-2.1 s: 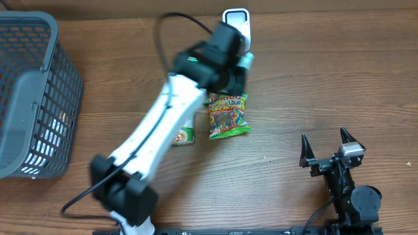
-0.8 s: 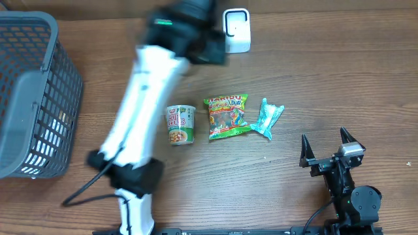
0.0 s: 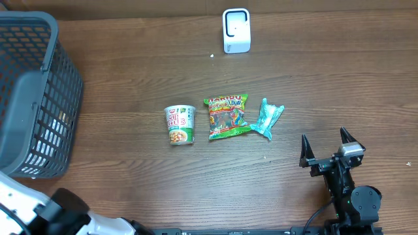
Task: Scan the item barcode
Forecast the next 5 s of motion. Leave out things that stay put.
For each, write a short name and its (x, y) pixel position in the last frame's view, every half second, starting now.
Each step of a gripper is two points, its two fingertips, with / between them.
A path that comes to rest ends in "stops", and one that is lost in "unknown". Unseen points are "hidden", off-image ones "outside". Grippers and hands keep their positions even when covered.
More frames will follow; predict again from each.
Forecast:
white tube with gold cap: (47, 144) (47, 144) (47, 144) (47, 144) (46, 143) (45, 141) (44, 140) (38, 126) (31, 103) (23, 80) (55, 80)
left gripper: outside (1, 108)/(9, 104) (17, 124)/(28, 120) (25, 131)/(38, 124) (31, 134)/(45, 126) (36, 134)/(49, 127) (39, 133)/(49, 128) (32, 118)/(42, 114) (20, 94)/(30, 89) (9, 70)/(19, 64) (42, 68)/(52, 63)

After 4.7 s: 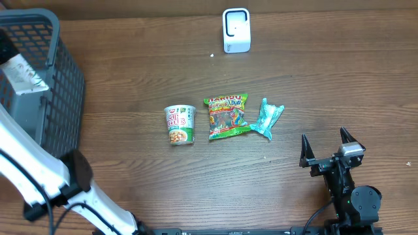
cup of instant noodles: (180, 124) (180, 124) (180, 124) (184, 123) (189, 122) stops
white tube with gold cap: (20, 70) (79, 86) (138, 101) (152, 116) (164, 127) stops
left gripper: (4, 60)/(14, 54) (67, 74)/(77, 70) (129, 88)/(140, 86) (145, 105)/(156, 104) (157, 119)/(169, 119) (143, 95)/(161, 95) (92, 78)/(116, 76) (45, 84)/(68, 78) (16, 93)/(35, 83) stops

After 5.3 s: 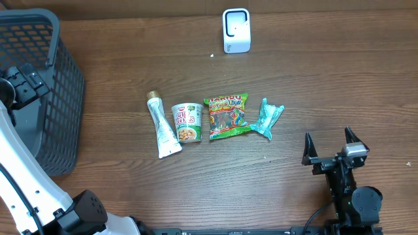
teal snack packet: (267, 118) (267, 118) (267, 118) (267, 118) (266, 118) (269, 119) (285, 121) (288, 122) (287, 123) (283, 100) (269, 18)
right gripper: (308, 133)/(347, 127) (301, 126)/(343, 108) (301, 106)/(284, 78) (286, 106)/(273, 95) (277, 110)/(270, 104) (279, 114)/(273, 108) (312, 117)/(294, 107) (308, 120)/(295, 113) (295, 123)/(291, 119) (290, 101)/(289, 98) (276, 22)/(275, 18)

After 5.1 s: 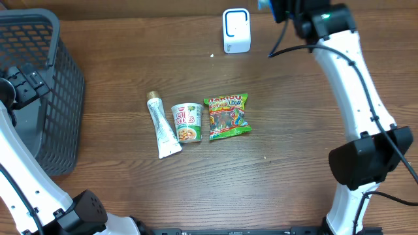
teal snack packet: (266, 2) hidden hidden hidden hidden hidden (263, 44) (287, 62) (326, 94) (335, 101) hidden
right gripper: (273, 7)/(272, 3) (241, 3)/(240, 1) (233, 3)/(230, 1) (234, 3)/(232, 0) (233, 4)/(230, 1) (231, 5)/(229, 2) (262, 34)/(260, 30) (298, 66)/(296, 61) (337, 100)/(334, 95) (349, 99)/(336, 86) (306, 95)/(292, 79)

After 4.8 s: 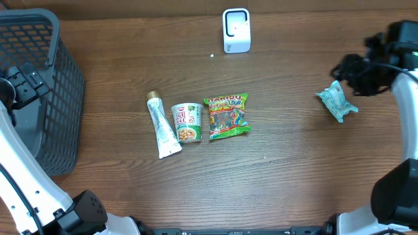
green Haribo candy bag: (227, 116) (227, 116) (227, 116) (226, 116) (225, 116) (233, 113) (231, 88) (248, 112) (249, 116) (253, 118) (259, 118)
right gripper: (353, 93)/(332, 74) (252, 102)/(245, 90) (223, 125)/(215, 110) (221, 123)/(214, 109) (219, 120)/(214, 111) (226, 116)/(223, 109) (233, 87)/(231, 82) (242, 110)/(239, 105) (238, 124)/(234, 113) (236, 133)/(233, 120) (240, 133)/(237, 125)

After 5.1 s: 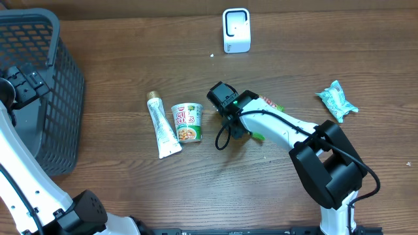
green Haribo candy bag: (260, 118) (243, 129) (235, 132) (249, 133) (256, 132) (261, 127) (267, 123) (272, 123) (278, 123) (275, 121) (272, 119)
right gripper: (240, 133)/(238, 127) (236, 126)/(234, 121) (242, 118)/(237, 114) (280, 110)/(268, 106) (273, 126)/(263, 121) (254, 125)/(249, 113) (261, 101)/(251, 87) (282, 109)/(271, 97) (303, 118)/(290, 107) (300, 121)/(291, 111) (277, 119)/(270, 111)

